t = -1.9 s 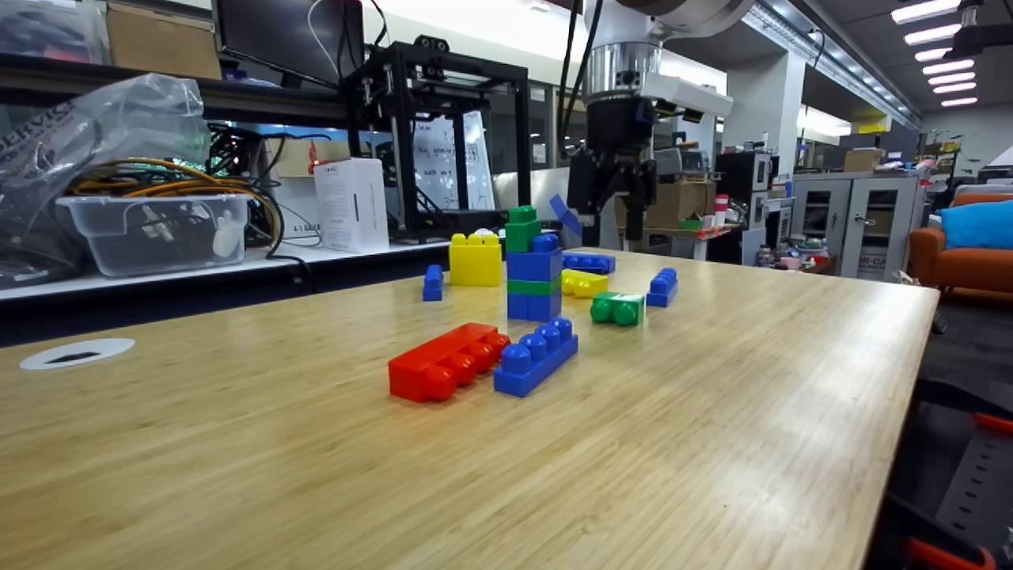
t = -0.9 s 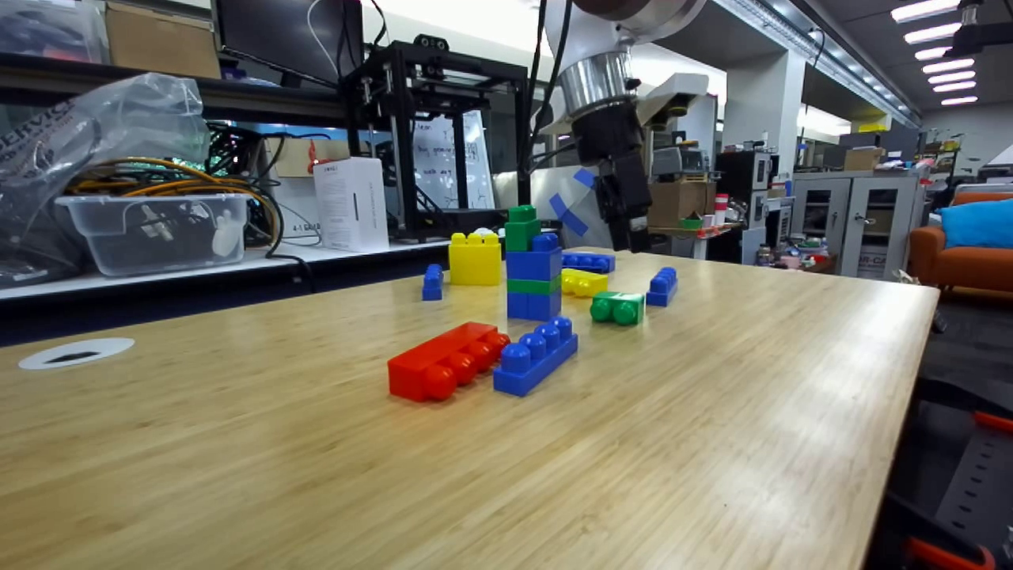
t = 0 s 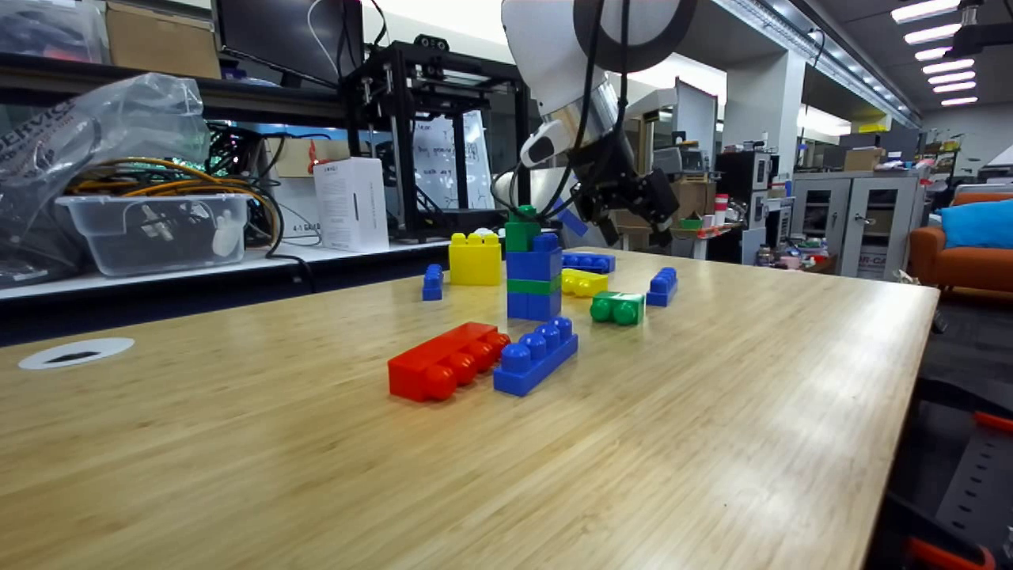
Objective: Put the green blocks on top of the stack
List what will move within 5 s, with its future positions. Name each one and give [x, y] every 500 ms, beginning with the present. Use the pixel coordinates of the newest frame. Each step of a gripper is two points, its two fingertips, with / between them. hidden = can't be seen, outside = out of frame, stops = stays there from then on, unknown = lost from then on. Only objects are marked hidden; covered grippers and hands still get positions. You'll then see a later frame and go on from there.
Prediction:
green two-stud block: [617, 309] [617, 309] [617, 309] [617, 309] [617, 309] [617, 309] [617, 309] [617, 309] [623, 285] [629, 256] [636, 226]
gripper: [616, 242]/[665, 243] [589, 242]/[645, 241] [597, 259]/[656, 255] [598, 274]/[658, 273] [597, 280]/[657, 284] [596, 283]/[656, 288] [593, 288]/[655, 293] [592, 297]/[653, 304] [596, 300]/[640, 307] [615, 288]/[655, 296] [631, 222]/[667, 223]

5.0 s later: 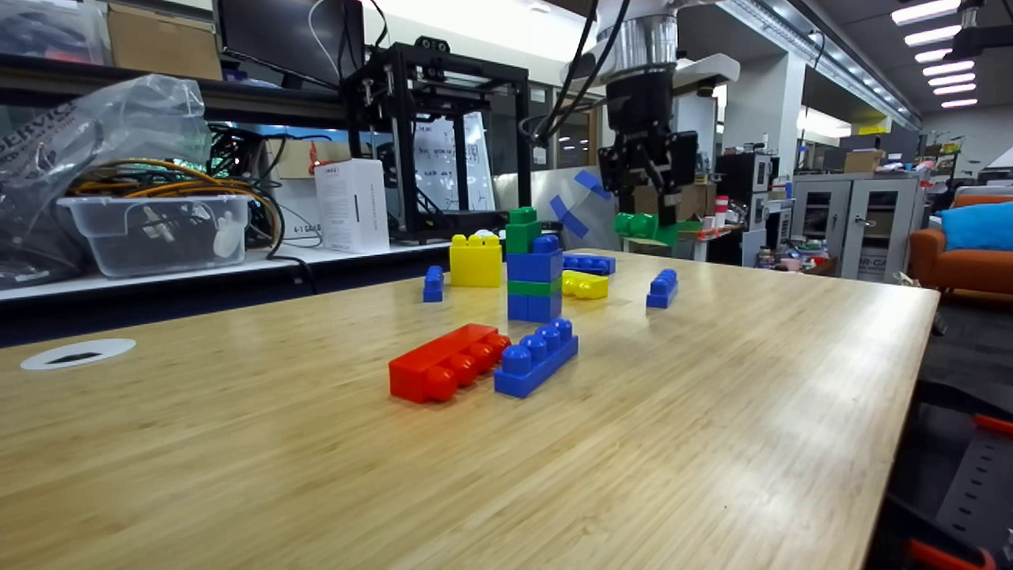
green two-stud block: [636, 226] [640, 182] [603, 189] [568, 202] [558, 175] [563, 175] [573, 183] [558, 188] [542, 208] [535, 214] [532, 214]
gripper: [631, 222]/[667, 223] [634, 181]/[661, 171] [608, 197]/[613, 182] [579, 205]/[564, 194] [574, 174]/[548, 167] [582, 177]/[558, 174] [589, 183]/[572, 180] [570, 190]/[555, 187] [554, 211]/[538, 209] [549, 214]/[532, 213] [545, 214]/[529, 214]

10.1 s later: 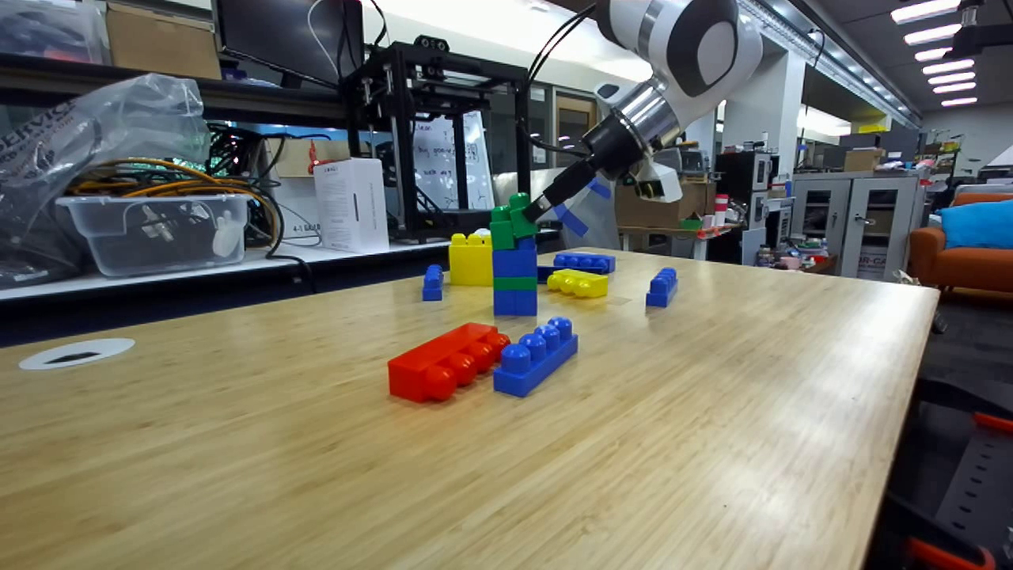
gripper: [529, 216]/[527, 219] [526, 223]/[525, 223] [533, 230]/[534, 227] [532, 230]/[534, 229] [537, 245]/[544, 256] [539, 207]/[543, 225] [539, 194]/[541, 220] [597, 263]/[599, 293] [667, 308]/[668, 339] [677, 310]/[668, 339] [681, 312]/[668, 339]

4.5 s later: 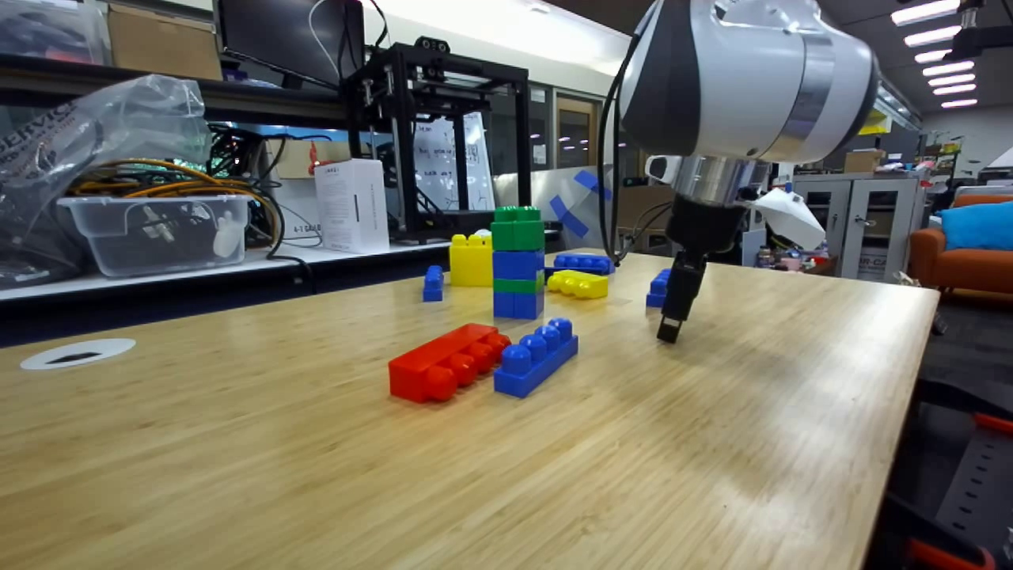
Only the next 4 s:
gripper: [676, 309]/[668, 339] [681, 312]/[668, 339] [660, 279]/[645, 307] [649, 235]/[635, 264] [663, 235]/[654, 265] [667, 234]/[660, 264] [666, 233]/[659, 263] [660, 228]/[652, 257] [643, 214]/[634, 242]

